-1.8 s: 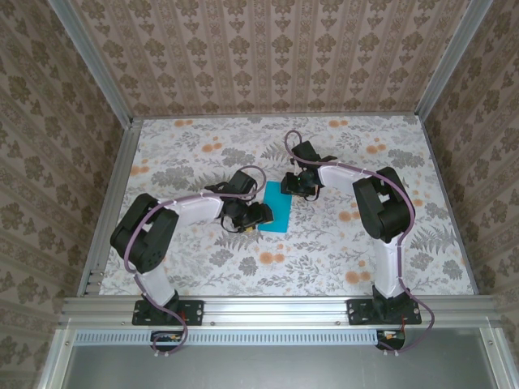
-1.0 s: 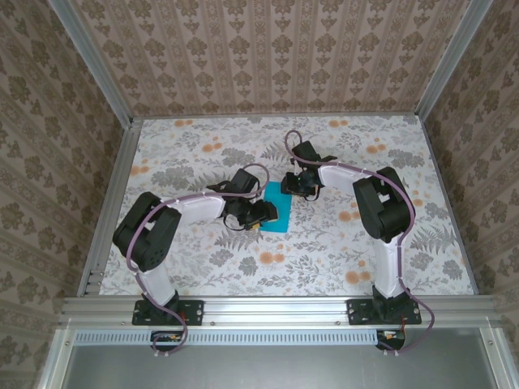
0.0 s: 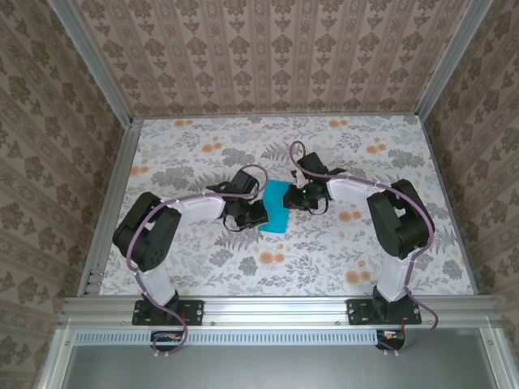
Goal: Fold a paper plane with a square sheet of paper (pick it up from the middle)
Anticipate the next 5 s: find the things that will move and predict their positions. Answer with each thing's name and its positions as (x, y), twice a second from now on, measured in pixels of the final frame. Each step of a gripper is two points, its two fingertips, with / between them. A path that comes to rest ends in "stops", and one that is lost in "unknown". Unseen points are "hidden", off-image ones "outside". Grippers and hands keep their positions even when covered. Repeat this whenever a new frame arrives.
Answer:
robot's left gripper: (264, 222)/(265, 221) (261, 223)/(268, 221) (262, 224)/(272, 221) (267, 218)/(277, 214) (271, 214)/(281, 210) (274, 213)/(281, 210) (276, 213)/(278, 212) (276, 214)/(277, 213) (276, 213)/(277, 213) (275, 213)/(278, 212) (278, 211)/(281, 210)

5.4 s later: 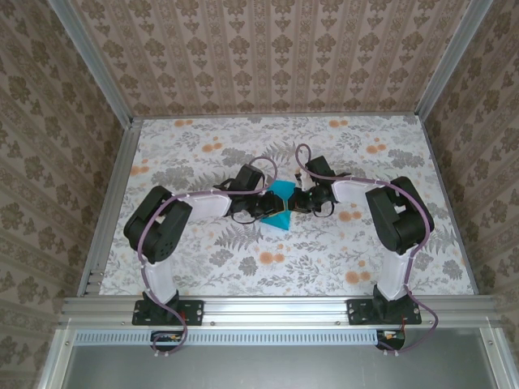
robot's right gripper: (288, 209)/(289, 209) (289, 210)/(290, 210) (289, 209)/(289, 209) (288, 209)/(289, 209) (288, 209)/(289, 209) (287, 209)/(288, 209) (286, 208)/(287, 209) (286, 202)/(291, 203) (287, 215)/(289, 215) (280, 221)/(282, 221) (282, 226)/(284, 226)

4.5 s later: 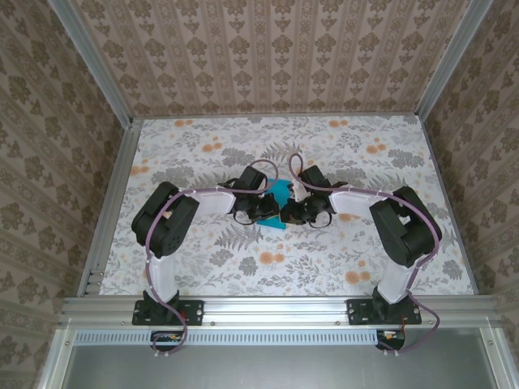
robot's left gripper: (276, 214)/(278, 214) (276, 214)/(278, 213) (276, 214)/(278, 213) (276, 214)/(278, 213) (276, 213)/(277, 212) (271, 209)/(272, 209) (262, 202)/(264, 201) (266, 194)/(268, 193) (268, 206)/(269, 206) stops

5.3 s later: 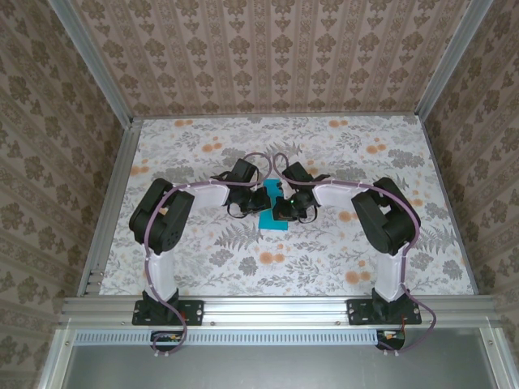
robot's left gripper: (268, 207)/(268, 207) (267, 207)/(268, 207) (267, 207)/(268, 207) (268, 207)/(268, 207) (268, 207)/(268, 207) (268, 207)/(268, 207) (267, 207)/(268, 207) (275, 212)/(277, 211) (275, 213)/(276, 213) (263, 205)/(265, 205) (248, 197)/(255, 194)
robot's right gripper: (275, 219)/(277, 219) (281, 225)/(283, 225) (288, 230)/(289, 230) (275, 214)/(277, 214) (278, 221)/(280, 222) (289, 230)/(290, 230) (283, 224)/(284, 224) (283, 224)/(285, 224) (284, 224)/(285, 224) (284, 224)/(285, 224) (281, 217)/(285, 218)

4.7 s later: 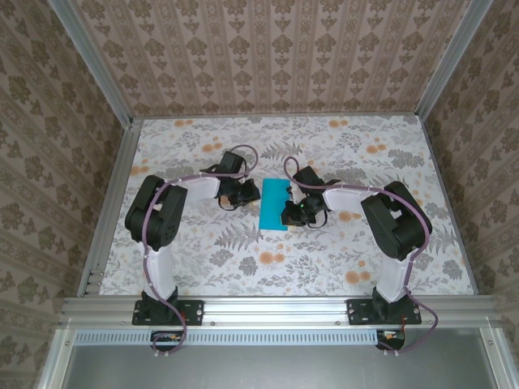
teal folded paper: (275, 204) (275, 204) (275, 204) (275, 204) (276, 204) (277, 204) (277, 203) (277, 203) (275, 199) (260, 180) (228, 176)
robot's left gripper: (256, 200)/(258, 199) (246, 200)/(257, 195) (260, 212)/(269, 208) (263, 211)/(271, 206) (265, 212)/(272, 207) (268, 209)/(275, 205) (270, 206)/(279, 201) (271, 203)/(279, 199) (274, 202)/(274, 201) (258, 176)/(258, 176) (240, 180)/(240, 180)
robot's right gripper: (284, 223)/(285, 224) (277, 200)/(285, 202) (276, 202)/(281, 203) (280, 201)/(289, 202) (285, 203)/(287, 203) (287, 204)/(289, 204) (287, 204)/(289, 204) (287, 203)/(289, 204) (287, 200)/(294, 202) (313, 176)/(332, 183) (327, 177)/(348, 187)

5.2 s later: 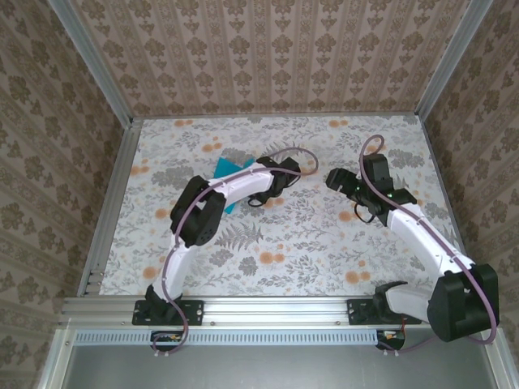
teal folded paper: (230, 183) (252, 190) (258, 193) (258, 193) (257, 194) (266, 201) (276, 208) stops
robot's left gripper: (243, 188)/(243, 188) (258, 198)/(263, 201) (268, 185)/(281, 188) (227, 197)/(239, 193) (217, 198)/(229, 193) (234, 199)/(244, 195) (260, 201)/(266, 199) (262, 198)/(267, 197) (268, 199)/(270, 199) (267, 204)/(268, 204) (267, 204)/(268, 204)
robot's right gripper: (332, 178)/(353, 188) (336, 178)/(357, 189) (328, 183)/(347, 194) (281, 202)/(298, 211) (254, 213)/(263, 219) (265, 221)/(265, 221) (285, 234)/(285, 234) (286, 237)/(286, 237) (284, 234)/(284, 234) (280, 225)/(280, 225) (276, 221)/(280, 224)

